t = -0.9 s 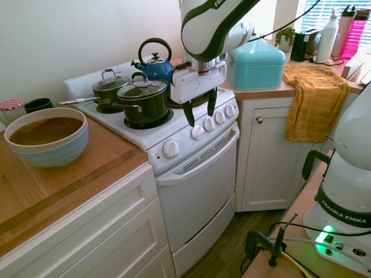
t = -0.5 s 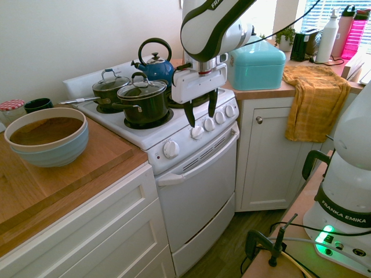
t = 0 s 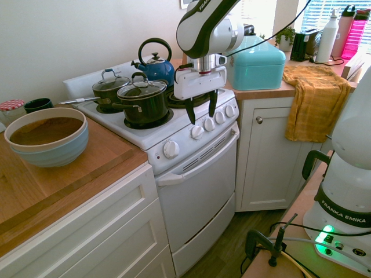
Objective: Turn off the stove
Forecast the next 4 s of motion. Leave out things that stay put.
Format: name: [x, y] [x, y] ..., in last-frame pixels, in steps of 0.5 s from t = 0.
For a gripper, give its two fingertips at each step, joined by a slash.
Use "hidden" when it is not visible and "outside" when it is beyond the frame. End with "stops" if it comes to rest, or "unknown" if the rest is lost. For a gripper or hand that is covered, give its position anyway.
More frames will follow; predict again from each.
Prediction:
robot gripper: [194, 124]/[211, 116] [197, 125]/[210, 120] [200, 124]/[206, 122] [201, 123]/[203, 123] [202, 126]/[203, 125] [200, 127]/[202, 126] [201, 129]/[203, 129] [203, 133]/[205, 132] [204, 136]/[205, 135]

